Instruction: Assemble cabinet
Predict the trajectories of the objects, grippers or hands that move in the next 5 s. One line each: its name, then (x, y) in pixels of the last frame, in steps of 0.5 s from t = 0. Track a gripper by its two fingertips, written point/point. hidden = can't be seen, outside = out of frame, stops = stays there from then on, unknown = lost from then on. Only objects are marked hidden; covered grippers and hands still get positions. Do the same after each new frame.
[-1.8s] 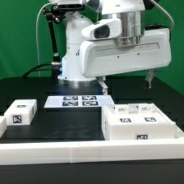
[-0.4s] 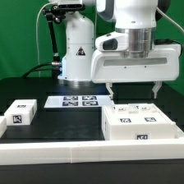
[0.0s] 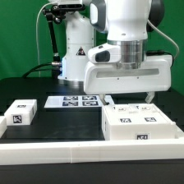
white cabinet body with two doors: (137, 123) (137, 123) (137, 123) (137, 123) (137, 123) (138, 123) (139, 123) (140, 119) (140, 117) (138, 113) (135, 108)
gripper: (109, 111)/(143, 109) (109, 115)/(141, 113) (108, 121)/(141, 118) (109, 121)/(142, 118) (110, 121)/(143, 118) (122, 120)/(130, 119) (122, 120)/(130, 119) (123, 110)/(130, 109) (123, 106)/(130, 105) (122, 88)/(130, 87) (121, 86)/(129, 85)

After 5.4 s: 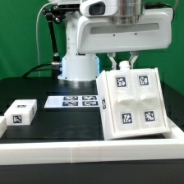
white cabinet body with two doors: (133, 103) (138, 107) (141, 109) (139, 109) stops
gripper: (119, 71)/(126, 70) (121, 69)/(126, 68) (124, 69)/(131, 68) (112, 70)/(143, 67) (103, 72)/(139, 69) (56, 78)/(89, 75) (57, 78)/(91, 75) (26, 91)/(59, 89) (28, 91)/(61, 89) outside/(32, 100) (3, 107)/(35, 105)

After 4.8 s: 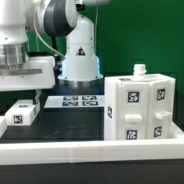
white rectangular cabinet top: (23, 112) (27, 113) (27, 113) (27, 113) (30, 111) (42, 98) (67, 76) (82, 65) (103, 54) (123, 55) (142, 55)
gripper: outside/(31, 104) (6, 107)/(38, 104) (10, 111)/(42, 109) (15, 112)/(38, 111) (15, 113)/(37, 111) (31, 95)/(55, 93) (51, 74)/(76, 72) (53, 72)/(78, 70) (89, 52)/(117, 51) (101, 53)/(130, 53) (126, 56)/(157, 55)

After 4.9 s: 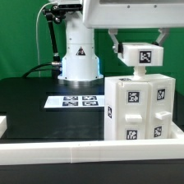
white rectangular cabinet top: (141, 54) (147, 59) (147, 58) (145, 57) (149, 58) (150, 57) (148, 56) (147, 56) (147, 58) (149, 58) (150, 59)
gripper: (123, 52)/(153, 52) (127, 57)/(158, 57) (128, 56)/(158, 56) (126, 56)/(155, 55) (129, 57)/(159, 56) (132, 57)/(162, 56) (129, 52)/(159, 50) (128, 56)/(157, 55) (127, 56)/(157, 55) (127, 58)/(156, 56) (130, 58)/(160, 56)

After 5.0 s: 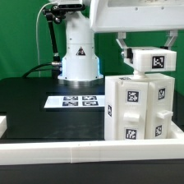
white rectangular cabinet top: (150, 59) (149, 58) (148, 57) (146, 61) (143, 64) (141, 67) (139, 67) (138, 67) (139, 68) (142, 67) (142, 68)
gripper: (130, 58)/(160, 56) (130, 57)/(160, 55) (129, 57)/(158, 55) (125, 57)/(154, 55) (119, 66)/(148, 65) (122, 66)/(151, 65) (122, 66)/(151, 65) (123, 67)/(154, 65) (132, 67)/(153, 66) (145, 68)/(145, 68) (150, 67)/(145, 69)

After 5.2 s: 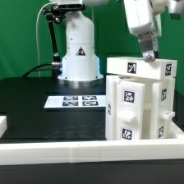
white cabinet body with two doors: (139, 108) (139, 108) (139, 108) (139, 108) (139, 108) (139, 108) (139, 108) (139, 108) (140, 107) (143, 107) (143, 107)
gripper: (153, 62)/(149, 63) (153, 54)/(160, 51) (143, 54)/(173, 45) (131, 57)/(176, 46) (134, 56)/(168, 49) (135, 63)/(166, 55) (131, 70)/(161, 63) (131, 69)/(154, 64) (128, 69)/(157, 64) (128, 68)/(157, 64) (129, 68)/(149, 66)

